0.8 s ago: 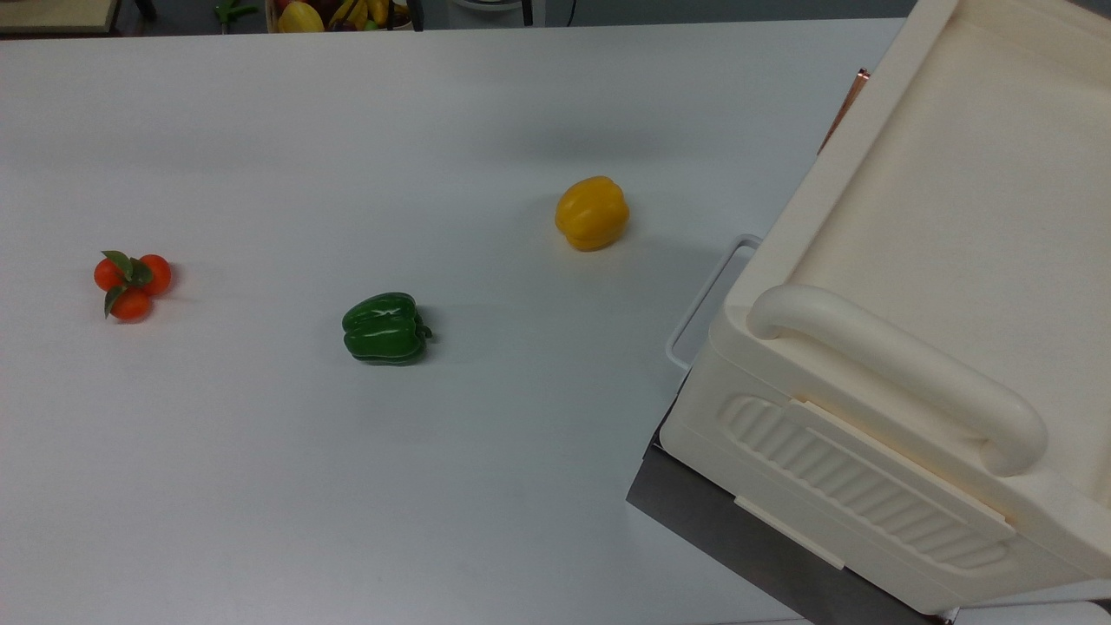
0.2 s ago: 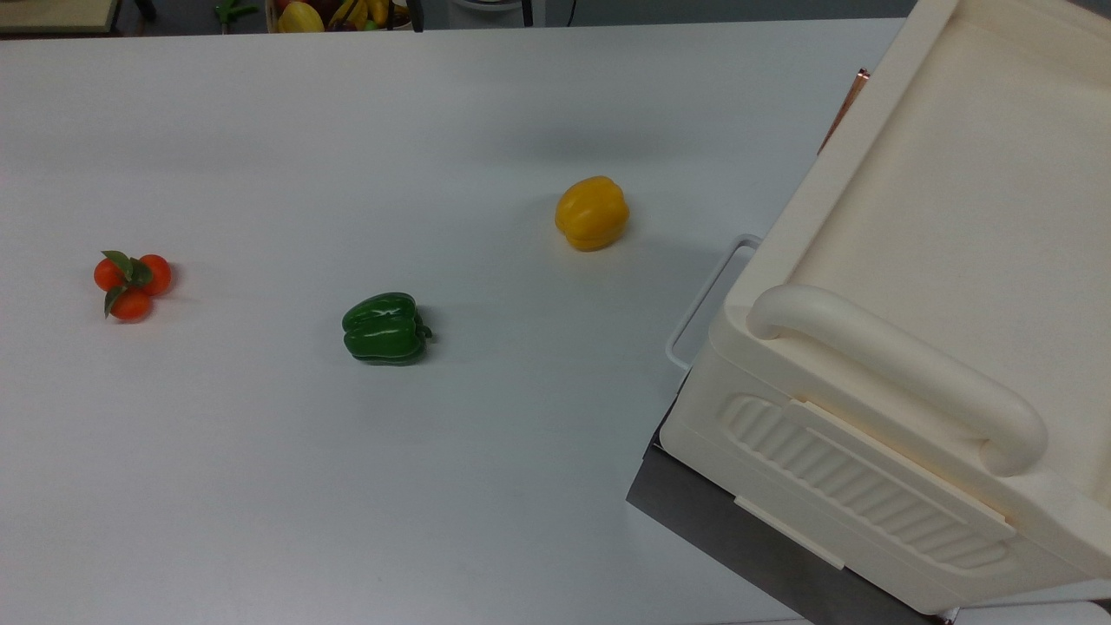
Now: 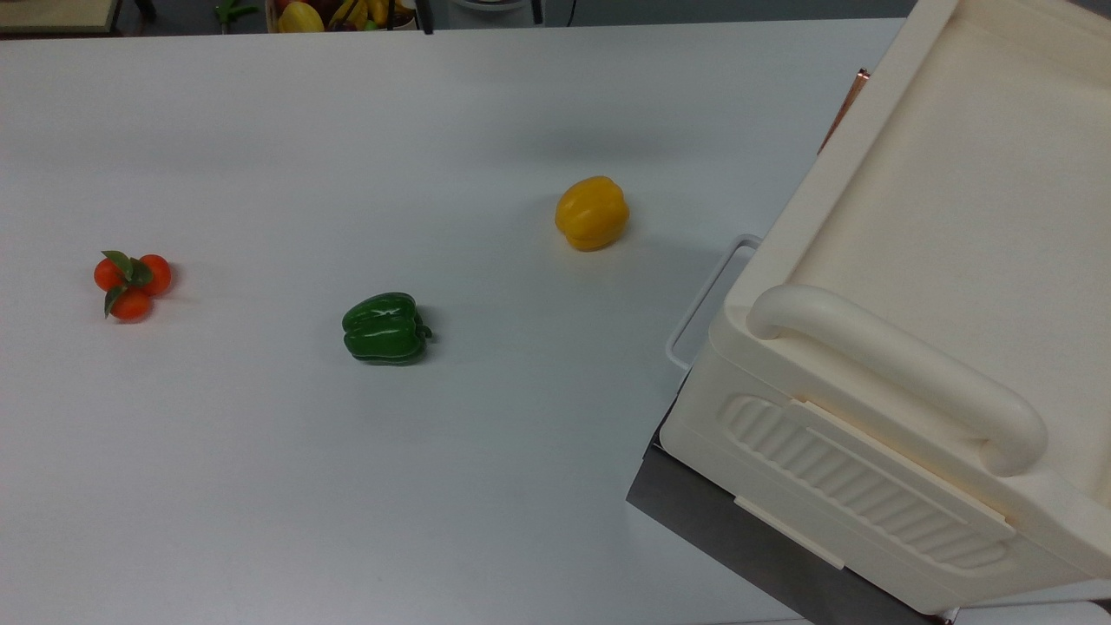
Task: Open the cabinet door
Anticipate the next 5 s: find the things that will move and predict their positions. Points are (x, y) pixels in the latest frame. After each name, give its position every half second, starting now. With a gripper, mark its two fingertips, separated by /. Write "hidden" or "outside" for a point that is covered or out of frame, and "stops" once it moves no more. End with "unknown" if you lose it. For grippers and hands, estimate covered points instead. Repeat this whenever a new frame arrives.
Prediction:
cream cabinet door with copper handle: (811, 186) (811, 186) (811, 186) (811, 186) (811, 186) (811, 186) (811, 186) (800, 186) (776, 186) (728, 189) (656, 202)
gripper: (438, 30)/(537, 21) (543, 48)/outside (710, 36)/outside (773, 72)/(795, 51) (798, 89)/(814, 70) (830, 101)/(846, 82) (855, 110)/(868, 93) (854, 107)/(862, 97) (797, 86)/(805, 77) (719, 72)/(729, 63) (571, 91)/(575, 88)

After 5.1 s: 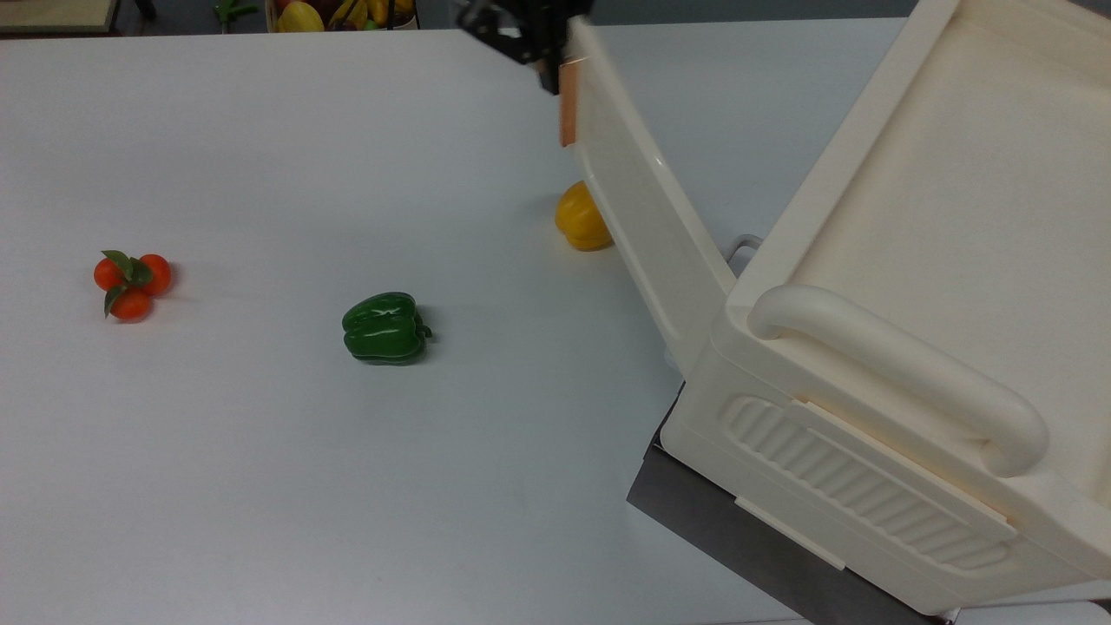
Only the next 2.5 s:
cream cabinet door with copper handle: (644, 205) (610, 223) (594, 233) stops
gripper: (552, 95)/(555, 93) (435, 145)/(447, 141) (326, 138)/(380, 124) (278, 25)/outside outside outside

